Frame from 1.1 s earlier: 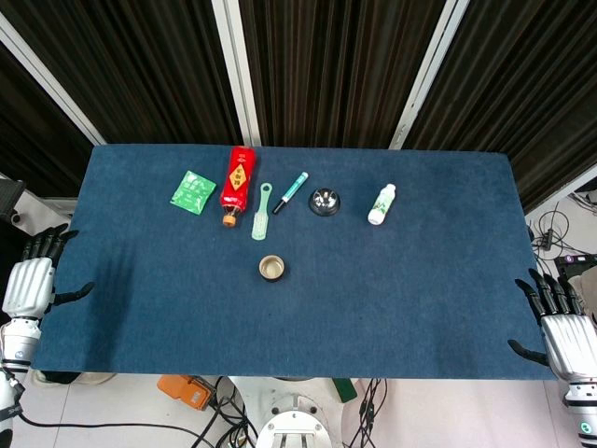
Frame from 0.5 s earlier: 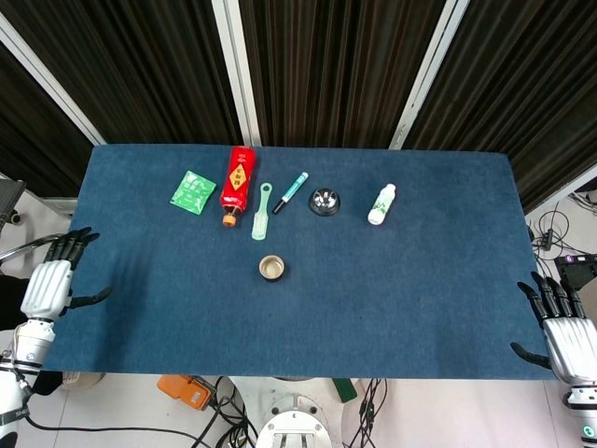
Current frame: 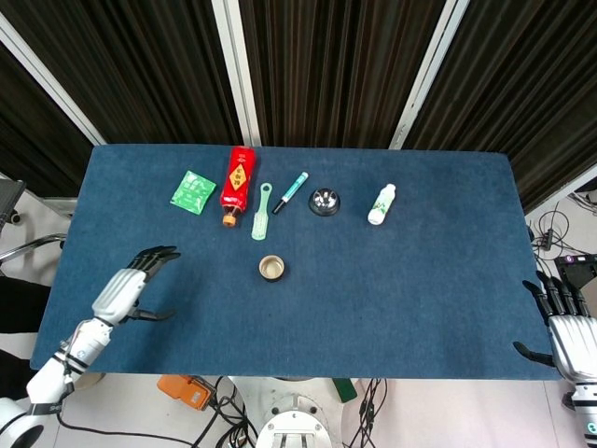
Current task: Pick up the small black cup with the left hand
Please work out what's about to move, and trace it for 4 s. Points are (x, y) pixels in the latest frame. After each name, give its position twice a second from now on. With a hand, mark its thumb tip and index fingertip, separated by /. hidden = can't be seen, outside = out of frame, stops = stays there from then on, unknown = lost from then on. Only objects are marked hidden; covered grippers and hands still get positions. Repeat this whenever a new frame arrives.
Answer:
small black cup: (271, 269) (271, 269) (271, 269) (271, 269) (271, 269) (272, 270) (271, 271) (266, 265) (254, 235)
left robot hand: (176, 312)/(181, 254) (223, 305)/(235, 246) (248, 300)/(259, 247) (268, 296)/(280, 249) (274, 290)/(284, 252) (272, 287)/(282, 255) (274, 285)/(282, 258) (269, 280)/(278, 255) (258, 252)/(267, 225)

